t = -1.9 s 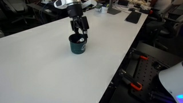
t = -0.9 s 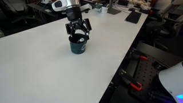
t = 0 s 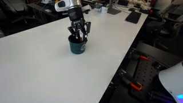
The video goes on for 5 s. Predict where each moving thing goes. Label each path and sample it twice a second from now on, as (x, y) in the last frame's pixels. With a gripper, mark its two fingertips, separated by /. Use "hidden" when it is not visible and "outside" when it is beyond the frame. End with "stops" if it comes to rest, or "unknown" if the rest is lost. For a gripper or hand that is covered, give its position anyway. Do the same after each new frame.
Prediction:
white marker with brown cap: (81, 39) (81, 39) (81, 39) (80, 40) (77, 42) (75, 41) (74, 41) (74, 42) (75, 42) (75, 42) (76, 42)
gripper: (81, 42)/(86, 42) (81, 42)/(86, 41) (81, 42)/(86, 41) (80, 42)/(85, 41) (79, 41)/(84, 41) (76, 39)/(86, 39) (75, 39)/(85, 38) (75, 37)/(83, 37) (73, 34)/(84, 34) (73, 36)/(84, 36) (74, 40)/(83, 40)

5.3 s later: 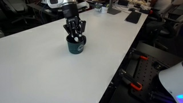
white marker with brown cap: (77, 42) (77, 44) (77, 43) (75, 42) (75, 43) (76, 44) (76, 44) (75, 44) (73, 40) (71, 34) (64, 21)
gripper: (76, 41)/(81, 41) (78, 41)/(78, 41) (76, 42)/(81, 42) (72, 40)/(84, 40) (72, 41)/(82, 40) (74, 43)/(80, 42) (75, 44)/(78, 44) (75, 44)/(77, 44) (73, 43)/(75, 43) (69, 35)/(71, 35) (62, 20)/(64, 21)

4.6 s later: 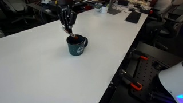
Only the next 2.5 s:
white marker with brown cap: (70, 33) (63, 18) (69, 21) (75, 25) (81, 29) (82, 32)
gripper: (68, 32)/(70, 33) (62, 18)/(64, 18) (71, 15)/(72, 16) (78, 22)/(79, 22) (80, 29)/(81, 29) (81, 32)/(82, 33)

